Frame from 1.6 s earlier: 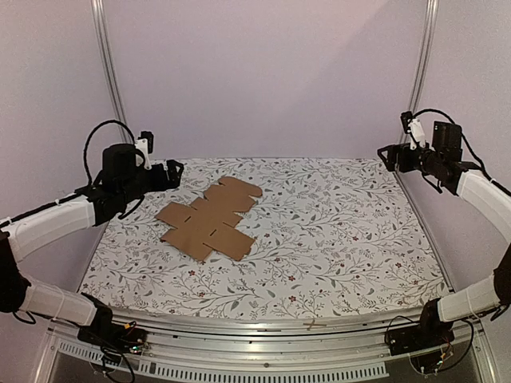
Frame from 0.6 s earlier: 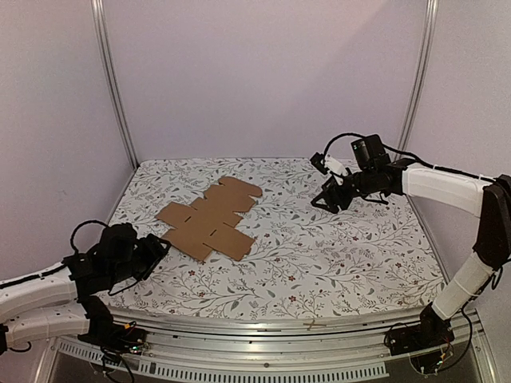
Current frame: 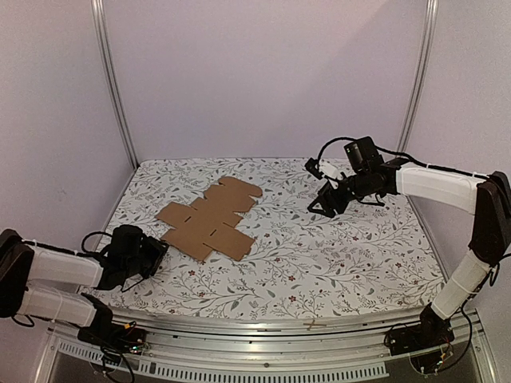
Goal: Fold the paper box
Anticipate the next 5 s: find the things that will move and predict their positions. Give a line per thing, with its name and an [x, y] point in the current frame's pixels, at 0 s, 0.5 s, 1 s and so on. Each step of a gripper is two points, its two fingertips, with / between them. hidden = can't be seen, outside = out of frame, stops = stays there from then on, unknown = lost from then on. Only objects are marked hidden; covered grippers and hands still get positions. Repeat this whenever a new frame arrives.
flat brown cardboard box blank: [212, 219] [206, 191] [201, 162] [198, 147] [209, 192] [224, 225] [236, 239] stops
robot's left gripper: [160, 258]/[167, 245] [171, 244]/[175, 234] [186, 226]/[186, 225] [172, 128]/[173, 128] [214, 183]/[214, 183] [251, 200]/[271, 221] [180, 237]/[200, 243] [181, 252]/[200, 252] [202, 267]/[211, 267] [208, 259]/[221, 259] [202, 264]/[219, 260]
robot's right gripper: [309, 209]/[319, 195] [309, 210]/[318, 196] [308, 210]/[318, 196] [332, 178]/[344, 164] [339, 177]/[352, 162] [348, 178]/[363, 167] [321, 213]/[332, 200] [291, 253]/[301, 241] [288, 258]/[299, 249] [285, 243]/[295, 231] [284, 255]/[289, 251]

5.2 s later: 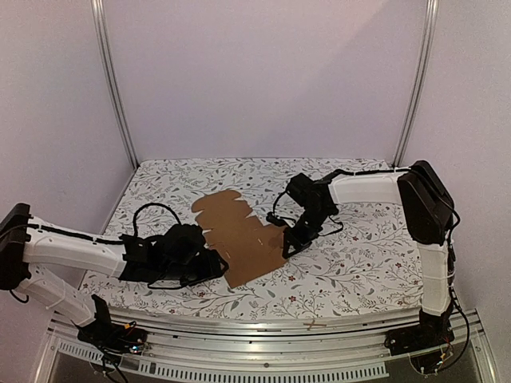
flat brown cardboard box blank: [236, 240] [232, 247] [232, 247] [233, 238] [234, 229] [235, 227] [235, 228] [236, 228] [241, 230] [249, 234] [260, 240]
robot's left gripper: [211, 272]/[227, 266] [215, 281]/[232, 272] [212, 283]/[229, 275] [210, 285]/[228, 277] [218, 283]/[238, 275] [218, 286]/[237, 276] [221, 281]/[236, 268] [227, 274]/[236, 265] [234, 265]/[236, 262] [239, 266]/[239, 266] [241, 261]/[241, 261]
robot's right gripper: [285, 257]/[285, 256] [282, 252]/[283, 252] [279, 254]/[288, 253] [278, 259]/[280, 259] [279, 247]/[279, 247] [276, 240]/[277, 241] [277, 240]/[277, 241] [278, 242]/[278, 242] [283, 246]/[284, 246] [284, 243]/[293, 243] [276, 238]/[283, 234]

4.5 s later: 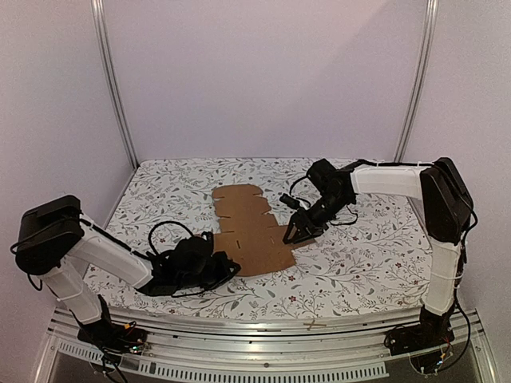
flat brown cardboard box blank: [250, 235] [261, 241] [272, 247] [276, 251] [273, 251] [272, 252] [274, 254] stops
robot's left gripper: [238, 267]/[239, 267] [241, 260]/[241, 260] [239, 276]/[245, 276] [248, 278]/[256, 278] [256, 287]/[263, 287] [257, 289]/[258, 289] [246, 265]/[246, 265] [233, 274]/[234, 274] [233, 272]/[239, 275] [221, 280]/[231, 283] [229, 273]/[235, 275]
robot's right gripper: [285, 241]/[294, 241] [274, 240]/[281, 236] [273, 258]/[277, 257] [273, 259]/[276, 259] [272, 260]/[274, 260] [274, 259]/[278, 259] [283, 246]/[289, 244] [283, 248]/[286, 248] [280, 258]/[283, 258] stops

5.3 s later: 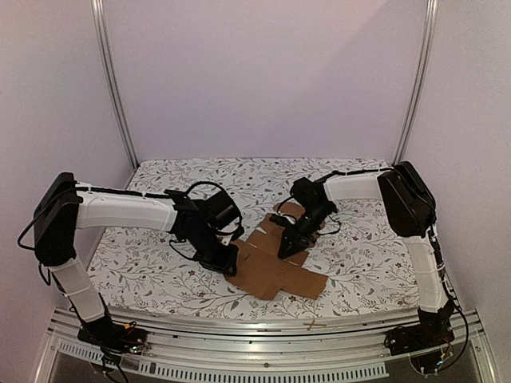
robot's left gripper: [228, 273]/[236, 275] [221, 271]/[229, 273] [229, 275]/[231, 275] [244, 284]/[248, 285] [219, 276]/[226, 279] [224, 291]/[224, 292] [251, 289]/[251, 289] [253, 300]/[253, 300] [254, 303]/[254, 303] [257, 302]/[257, 302] [250, 304]/[250, 304]
robot's right gripper: [281, 258]/[283, 258] [281, 258]/[283, 258] [281, 257]/[283, 258] [281, 257]/[282, 258] [281, 257]/[282, 258] [281, 258]/[282, 258] [281, 258]/[282, 258] [280, 257]/[282, 257] [290, 239]/[297, 239] [305, 259]/[306, 248] [296, 276]/[293, 263]

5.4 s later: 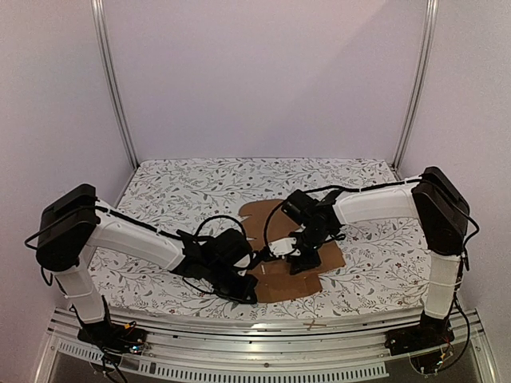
flat brown cardboard box blank: [279, 253] [277, 254] [277, 255] [278, 255] [278, 255] [279, 254] [280, 254] [283, 254] [291, 258] stops
robot's left gripper: [256, 301]/[256, 301] [254, 296]/[254, 296] [250, 296]/[250, 296] [257, 294]/[257, 294] [254, 299]/[254, 299] [272, 303]/[272, 303] [288, 295]/[288, 295] [297, 293]/[297, 293] [270, 300]/[270, 300] [231, 278]/[231, 278] [217, 249]/[218, 249]
robot's right gripper: [292, 274]/[289, 262] [287, 275]/[285, 265] [284, 277]/[283, 268] [287, 264]/[288, 253] [285, 253]/[287, 243] [284, 252]/[288, 243] [283, 252]/[287, 243] [283, 251]/[287, 242] [301, 254]/[308, 242] [301, 296]/[307, 273] [302, 310]/[304, 285]

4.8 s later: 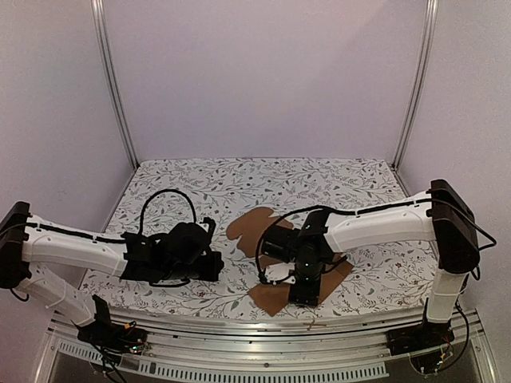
flat brown cardboard box blank: [291, 258] [291, 256] [292, 254] [293, 251] [294, 250] [294, 250] [293, 248] stops
robot's left gripper: [222, 264]/[222, 264] [252, 232]/[253, 232] [281, 260]/[281, 260] [284, 262]/[284, 262] [287, 262]/[287, 262] stops
robot's right gripper: [301, 306]/[305, 279] [304, 301]/[306, 282] [314, 290]/[317, 277] [322, 282]/[324, 272] [327, 281]/[330, 265] [334, 290]/[336, 271] [339, 277]/[340, 271] [340, 267]/[341, 261] [338, 259]/[338, 253] [343, 264]/[343, 258] [340, 254]/[340, 253]

